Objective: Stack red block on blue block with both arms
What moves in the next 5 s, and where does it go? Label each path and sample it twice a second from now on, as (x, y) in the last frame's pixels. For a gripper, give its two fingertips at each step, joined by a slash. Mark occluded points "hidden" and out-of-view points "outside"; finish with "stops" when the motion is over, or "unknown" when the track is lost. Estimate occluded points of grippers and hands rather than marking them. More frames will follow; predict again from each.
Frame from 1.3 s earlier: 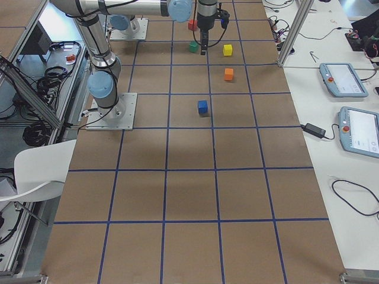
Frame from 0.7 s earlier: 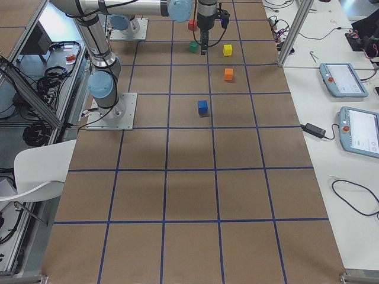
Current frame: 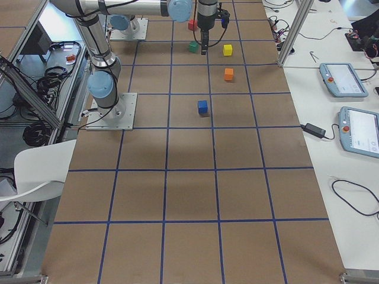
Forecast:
red block: (192, 25) (192, 25) (192, 25) (192, 25) (192, 25) (192, 25) (192, 25) (192, 25) (194, 24) (197, 24) (209, 31)
robot's left gripper: outside outside outside outside (193, 1)/(190, 6) (190, 13)/(186, 18) (191, 17)/(187, 23) (193, 20)/(189, 25) (194, 22)/(191, 25) (201, 20)/(200, 25) (208, 26)/(209, 31)

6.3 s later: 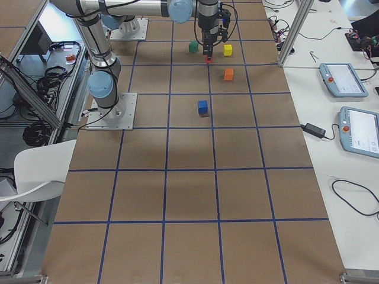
robot's left gripper: (209, 54)/(209, 59) (211, 53)/(211, 61) (214, 33)/(215, 40) outside/(209, 7) outside stops
robot's right gripper: (204, 42)/(205, 54) (204, 42)/(206, 54) (204, 42)/(205, 54) (205, 42)/(206, 54) (214, 42)/(215, 53) (214, 43)/(215, 53) (212, 46)/(213, 56) (209, 49)/(209, 59) (208, 52)/(209, 63) (209, 55)/(209, 64) (210, 56)/(211, 62)

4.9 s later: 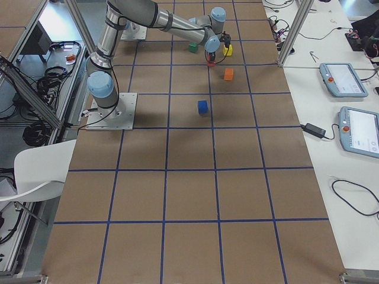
red block: (211, 61) (212, 65) (213, 68) (214, 72) (210, 86) (207, 95) (205, 98) (203, 101) stops
robot's right gripper: (209, 57)/(210, 63) (214, 50)/(214, 56) (216, 52)/(215, 59) (214, 67)/(213, 74) (209, 84)/(209, 92) (206, 93)/(207, 101) (203, 95)/(204, 102) (203, 95)/(204, 103) (203, 96)/(204, 103) (201, 96)/(203, 104) (202, 93)/(204, 105)

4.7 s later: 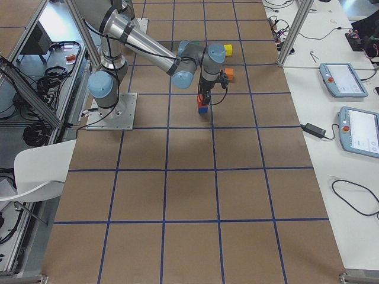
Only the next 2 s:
robot's right gripper: (201, 94)/(203, 105) (203, 91)/(206, 103) (205, 73)/(207, 86) (205, 51)/(207, 63) (202, 45)/(204, 56)

